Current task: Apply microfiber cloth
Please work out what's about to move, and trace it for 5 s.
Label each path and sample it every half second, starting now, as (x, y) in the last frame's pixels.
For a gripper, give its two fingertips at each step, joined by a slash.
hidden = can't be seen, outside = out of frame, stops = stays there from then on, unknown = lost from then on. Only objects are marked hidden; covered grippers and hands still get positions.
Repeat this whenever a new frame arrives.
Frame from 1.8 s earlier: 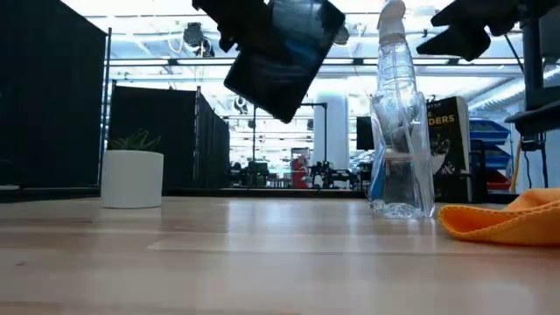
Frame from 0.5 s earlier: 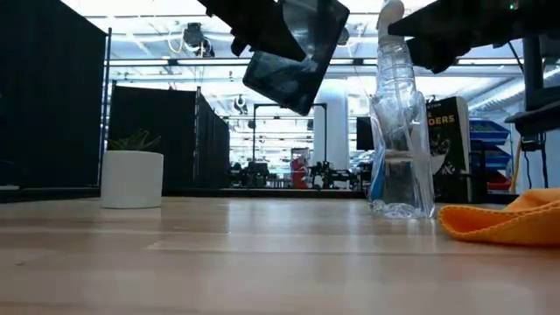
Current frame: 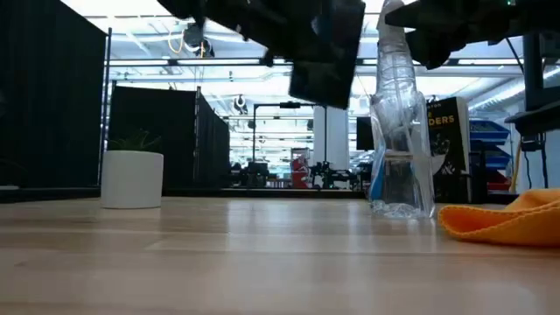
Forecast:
teal tablet: (328, 46) (372, 60) (373, 65) (374, 71) (361, 62) (329, 30) (314, 12) (311, 2) (392, 29) (474, 56) (519, 89)
clear spray bottle: (400, 123) (403, 123) (402, 123) (402, 123) (404, 122) (409, 121) stops
left gripper: (337, 59)/(333, 55) (388, 78)/(383, 74) (390, 83)/(385, 79) (392, 88)/(387, 84) (377, 80)/(373, 76) (338, 52)/(333, 49) (320, 26)/(314, 24) (316, 0)/(310, 0) (396, 21)/(389, 20) (475, 42)/(469, 39) (520, 71)/(513, 66)
right gripper: (385, 19)/(394, 38) (388, 14)/(396, 35) (387, 16)/(396, 35) (386, 17)/(396, 35) (390, 21)/(399, 38) (399, 27)/(408, 47) (418, 25)/(418, 54) (444, 18)/(427, 60) outside outside outside

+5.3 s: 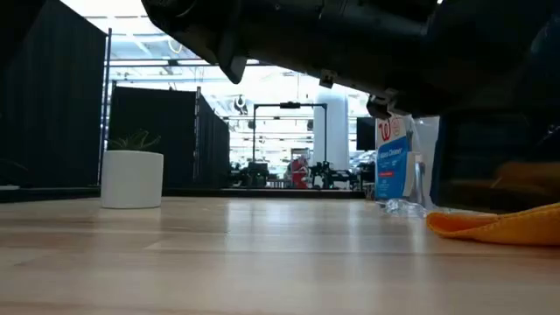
teal tablet: (512, 116) (500, 58) (302, 50) (298, 95) (293, 141) (289, 186) (287, 222) (287, 229) (287, 229) (287, 229) (303, 231)
orange microfiber cloth: (512, 221) (511, 219) (509, 219) (510, 219) (511, 219) (512, 219) (512, 219) (512, 219) (512, 219) (523, 208) (448, 170)
left gripper: (516, 94)/(509, 90) (506, 45)/(499, 41) (297, 76)/(297, 68) (287, 108)/(290, 104) (277, 140)/(283, 139) (267, 172)/(276, 174) (274, 176)/(281, 159) (270, 124)/(276, 108) (219, 143)/(221, 134) (223, 173)/(226, 166) (230, 201)/(234, 195)

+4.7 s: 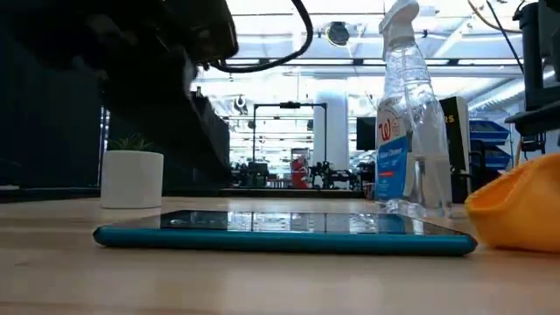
teal tablet: (287, 229) (314, 231) (330, 233) (340, 234) (343, 234) (346, 235) stops
orange microfiber cloth: (528, 204) (394, 147) (364, 178) (444, 183) (369, 181) (394, 183) (401, 180) (343, 183) (411, 191) (425, 150) (346, 140)
left gripper: (225, 185)/(227, 179) (233, 212)/(238, 206) (242, 220)/(248, 212) (250, 220)/(257, 213) stops
right gripper: outside (333, 113)/(338, 108) (347, 186)/(351, 180) (468, 190)/(464, 185) (347, 193)/(349, 188) (385, 198)/(386, 192) (395, 176)/(395, 170) (293, 170)/(298, 164) (415, 202)/(413, 195) (455, 152)/(452, 145) (318, 125)/(323, 119)

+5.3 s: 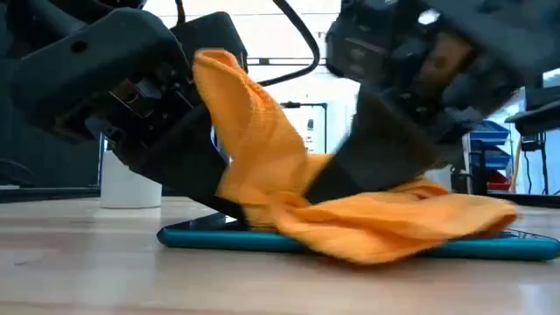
teal tablet: (348, 234) (348, 234) (348, 234) (339, 232) (276, 243) (207, 245) (221, 247) (256, 244) (300, 237) (311, 240) (311, 240)
orange microfiber cloth: (344, 186) (449, 177) (483, 79) (479, 178) (411, 194) (369, 168) (371, 186) (407, 193) (425, 186) (339, 182) (466, 194)
left gripper: (253, 221)/(259, 214) (253, 220)/(259, 213) (273, 111)/(279, 104) (244, 215)/(251, 211) (205, 198)/(214, 190) (236, 140)/(247, 131) (218, 189)/(227, 182) (192, 218)/(202, 212) (186, 219)/(197, 211) (227, 220)/(235, 213) (227, 220)/(235, 213)
right gripper: (306, 200)/(311, 194) (494, 201)/(490, 194) outside outside (408, 214)/(408, 206) (333, 137)/(337, 131) (378, 189)/(376, 181) (429, 207)/(424, 200) (417, 182)/(416, 177) (299, 166)/(304, 161) (507, 211)/(502, 204)

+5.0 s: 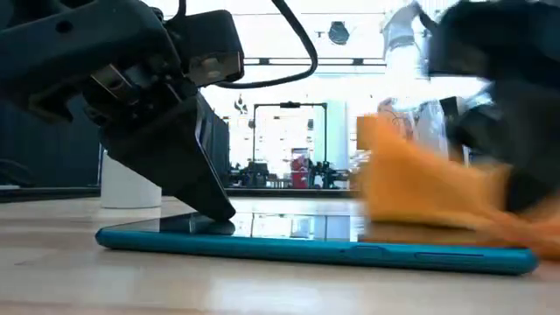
teal tablet: (311, 240) (314, 239) (318, 239) (322, 239) (332, 241) (343, 242) (343, 242) (343, 242) (346, 242) stops
orange microfiber cloth: (466, 194) (452, 173) (438, 152) (424, 131) (446, 165) (468, 198) (494, 205) (507, 199) (507, 199) (507, 199) (504, 195)
left gripper: (227, 220)/(235, 213) (229, 220)/(237, 213) (231, 220)/(239, 213) (234, 220)/(242, 213) (236, 220)/(244, 212) (239, 220)/(247, 212) (237, 220)/(245, 212) (238, 220)/(246, 212) (230, 210)/(239, 203) (210, 199)/(229, 191) (123, 164)/(165, 159)
right gripper: (507, 211)/(502, 204) (480, 174)/(476, 167) (452, 137)/(450, 131) (424, 101)/(423, 94) (465, 151)/(463, 145) (507, 202)/(502, 196) (555, 197)/(541, 186) (558, 144)/(546, 132) (557, 134)/(514, 129) (547, 144)/(493, 151) (531, 198)/(521, 216)

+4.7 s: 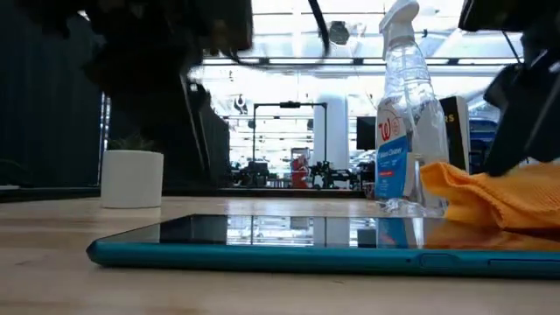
teal tablet: (348, 242) (348, 242) (348, 242) (358, 242) (369, 220) (365, 170) (343, 155) (318, 149) (292, 143) (285, 152) (277, 51)
orange microfiber cloth: (507, 199) (502, 192) (502, 188) (502, 192) (492, 192) (487, 209) stops
left gripper: (196, 193)/(222, 184) (74, 144)/(127, 143) (87, 204)/(130, 193) (121, 243)/(167, 224) (152, 252)/(191, 233) (150, 251)/(190, 234) (173, 213)/(201, 200) (203, 167)/(215, 158) (234, 121)/(230, 116) (234, 128)/(230, 117) (220, 40)/(212, 37)
right gripper: (538, 159)/(490, 173) (526, 224)/(542, 244) (490, 190)/(532, 241) (474, 185)/(530, 238) (458, 183)/(487, 241) (424, 152)/(440, 177) (395, 155)/(409, 165) (370, 167)/(381, 171) (345, 180)/(353, 177) (339, 186)/(347, 179) (416, 88)/(409, 94)

